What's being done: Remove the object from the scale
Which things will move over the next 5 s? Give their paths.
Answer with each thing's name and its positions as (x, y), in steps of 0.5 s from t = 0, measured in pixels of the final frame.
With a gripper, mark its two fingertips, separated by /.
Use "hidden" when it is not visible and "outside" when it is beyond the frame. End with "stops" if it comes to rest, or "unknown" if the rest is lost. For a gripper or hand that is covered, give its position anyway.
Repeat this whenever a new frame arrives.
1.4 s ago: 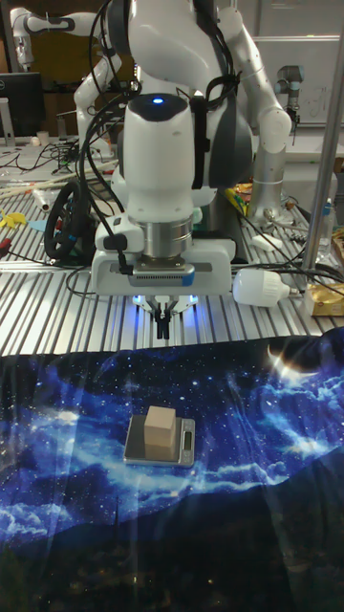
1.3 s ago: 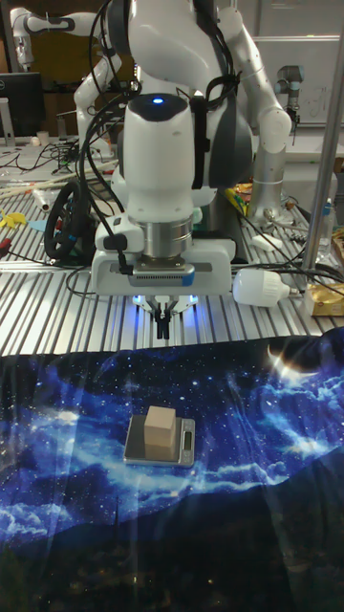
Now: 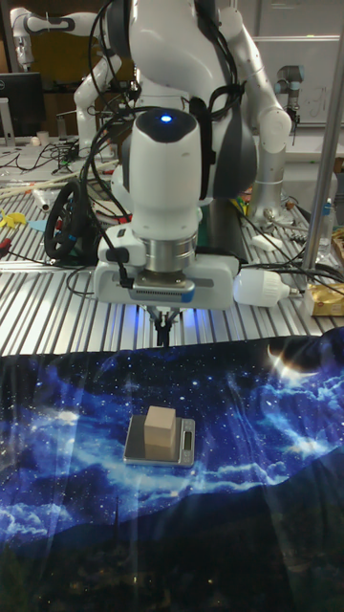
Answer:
robot gripper: (160, 346)/(166, 347) (159, 353)/(165, 354) (158, 360)/(164, 361) (158, 364)/(164, 365) (158, 364)/(164, 365) (158, 365)/(164, 366) (157, 368)/(163, 368) (156, 371)/(162, 371) (157, 379)/(163, 380) (157, 389)/(164, 390) (158, 400)/(164, 400)

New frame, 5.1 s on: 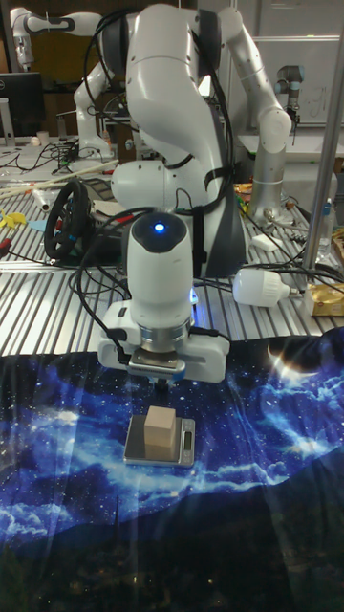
robot gripper: (159, 402)/(164, 402) (158, 410)/(164, 410) (157, 417)/(163, 418) (157, 422)/(162, 422) (157, 421)/(162, 422) (153, 420)/(167, 422) (148, 419)/(171, 422) (143, 418)/(177, 423) (137, 418)/(184, 424) (135, 419)/(186, 426) (135, 420)/(186, 428)

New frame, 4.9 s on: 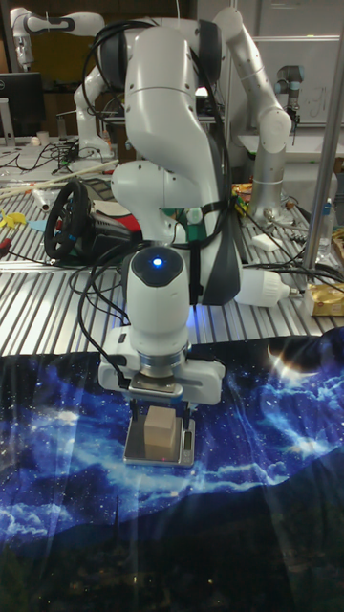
wooden cube: (160, 426) (160, 426) (160, 426) (161, 427) (161, 427) (161, 427) (161, 424) (161, 417) (161, 411) stops
robot gripper: (135, 420)/(186, 428) (137, 421)/(184, 429) (139, 421)/(182, 430) (140, 422)/(180, 430) (142, 422)/(179, 431) (144, 423)/(177, 432) (145, 421)/(176, 429) (145, 415)/(176, 422) (145, 410)/(176, 416) stops

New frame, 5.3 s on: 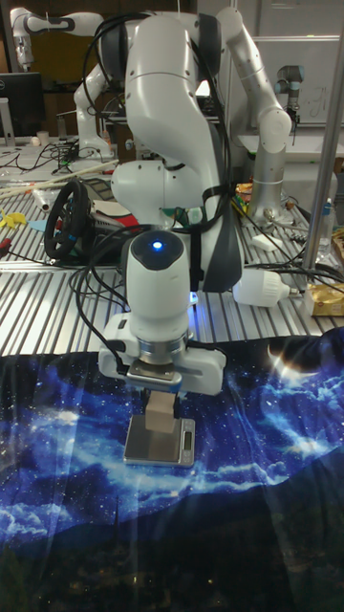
wooden cube: (161, 412) (153, 411) (146, 410) (136, 410) (119, 415) (102, 419) (102, 425) (102, 430) stops
robot gripper: (145, 410)/(176, 418) (138, 409)/(168, 416) (132, 408)/(161, 415) (123, 409)/(152, 415) (104, 414)/(134, 419) (84, 419)/(116, 424) (85, 424)/(116, 430) (85, 429)/(116, 435) (82, 429)/(118, 436) (79, 430)/(121, 437) (82, 422)/(128, 429)

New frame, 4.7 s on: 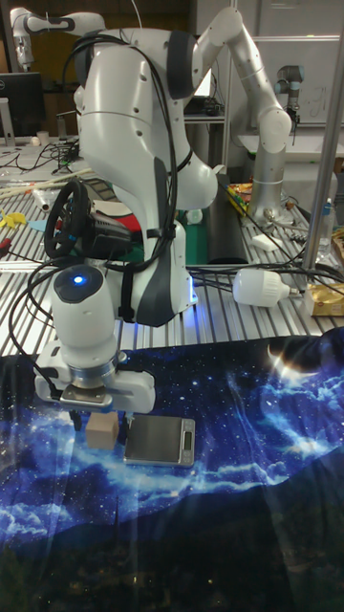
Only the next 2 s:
robot gripper: (78, 430)/(123, 437) (84, 417)/(131, 424) (90, 405)/(140, 411) (96, 392)/(148, 397) (111, 393)/(166, 399)

